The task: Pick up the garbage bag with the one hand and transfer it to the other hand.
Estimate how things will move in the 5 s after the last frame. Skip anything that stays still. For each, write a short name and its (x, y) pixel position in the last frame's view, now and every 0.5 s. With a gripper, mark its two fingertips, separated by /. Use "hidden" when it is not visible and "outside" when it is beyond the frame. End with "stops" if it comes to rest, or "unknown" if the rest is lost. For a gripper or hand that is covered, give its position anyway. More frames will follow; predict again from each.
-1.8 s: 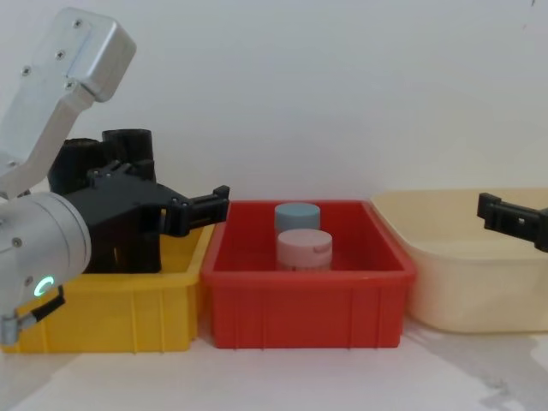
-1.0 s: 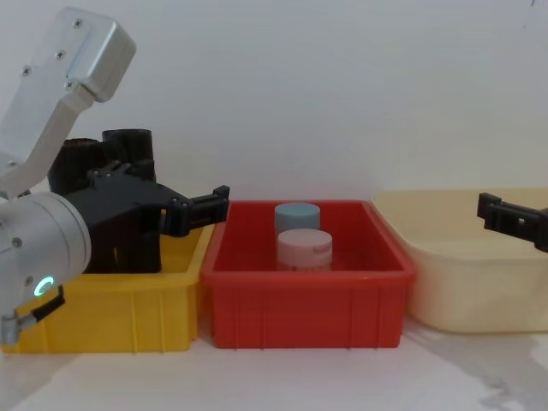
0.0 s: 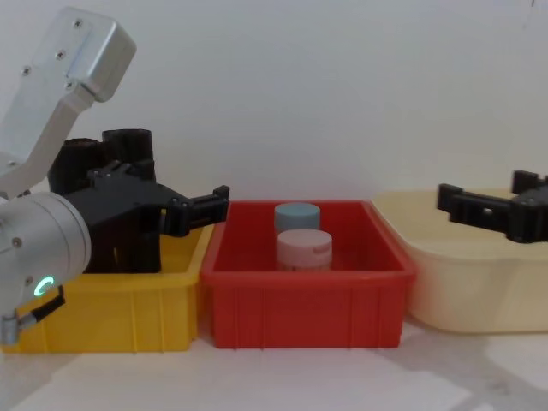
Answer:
pink-lidded toothpick jar: (304, 273) (304, 273) (304, 273) (304, 273) (302, 273) (305, 261) (339, 203) (406, 144) (440, 203) (460, 248) (487, 248)
robot's left gripper: (157, 161)/(228, 188) (157, 161)/(228, 188) (157, 161)/(229, 188) (157, 161)/(228, 188) (157, 161)/(228, 188) (157, 161)/(228, 188) (157, 161)/(228, 188) (157, 161)/(228, 188) (157, 161)/(228, 188) (158, 157)/(230, 184) (143, 147)/(218, 171)
robot's right gripper: (443, 194)/(515, 176) (353, 207)/(417, 182) (299, 226)/(357, 195) (271, 245)/(328, 210) (266, 252)/(314, 221) (271, 248)/(307, 225) (306, 173)/(344, 153) (389, 96)/(429, 79) (417, 136)/(455, 117) (415, 161)/(469, 132) (417, 167)/(471, 137)

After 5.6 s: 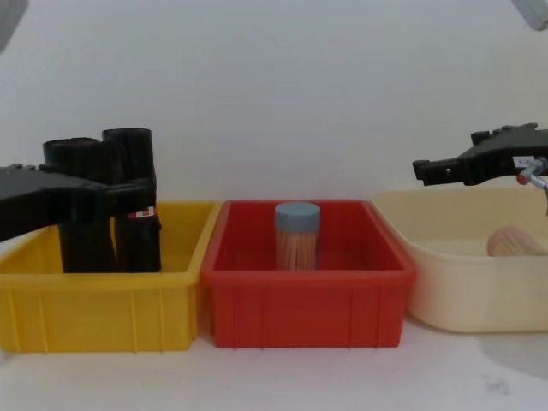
black garbage bag roll: (85, 223) (85, 223) (85, 223) (76, 222) (72, 221) (103, 158) (163, 92) (237, 83) (281, 97) (296, 96) (301, 95)
robot's left gripper: (65, 165)/(148, 182) (29, 165)/(109, 180) (30, 168)/(104, 181) (45, 170)/(92, 179) (53, 172)/(84, 177) (74, 119)/(101, 123) (133, 22)/(159, 22) (214, 27)/(239, 25) (263, 47)/(286, 48) (281, 46)/(304, 48) (287, 46)/(310, 48)
robot's right gripper: (417, 169)/(471, 139) (417, 169)/(471, 139) (417, 169)/(471, 139) (417, 169)/(471, 139) (417, 169)/(471, 139) (417, 169)/(471, 139) (417, 169)/(471, 139) (417, 169)/(471, 139) (417, 169)/(471, 139) (401, 163)/(454, 134) (337, 147)/(386, 120)

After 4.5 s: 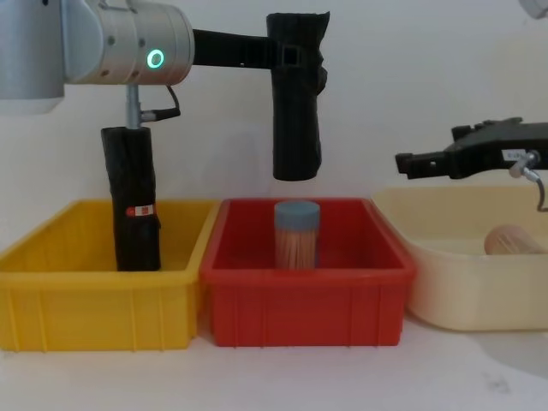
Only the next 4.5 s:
black garbage bag roll: (296, 96) (301, 95) (303, 95) (304, 95) (308, 92) (315, 88) (359, 84) (403, 80) (411, 151) (417, 208)
robot's left gripper: (281, 46)/(304, 48) (287, 46)/(310, 48) (288, 46)/(311, 48) (289, 45)/(312, 47) (289, 45)/(312, 47) (290, 45)/(313, 47) (284, 45)/(318, 48) (272, 44)/(331, 49) stops
robot's right gripper: (401, 163)/(454, 134) (337, 147)/(386, 120) (294, 144)/(343, 120) (274, 142)/(324, 122) (270, 139)/(308, 124) (287, 133)/(314, 123) (345, 116)/(373, 108) (375, 123)/(403, 114) (392, 173)/(422, 161) (393, 203)/(442, 181)

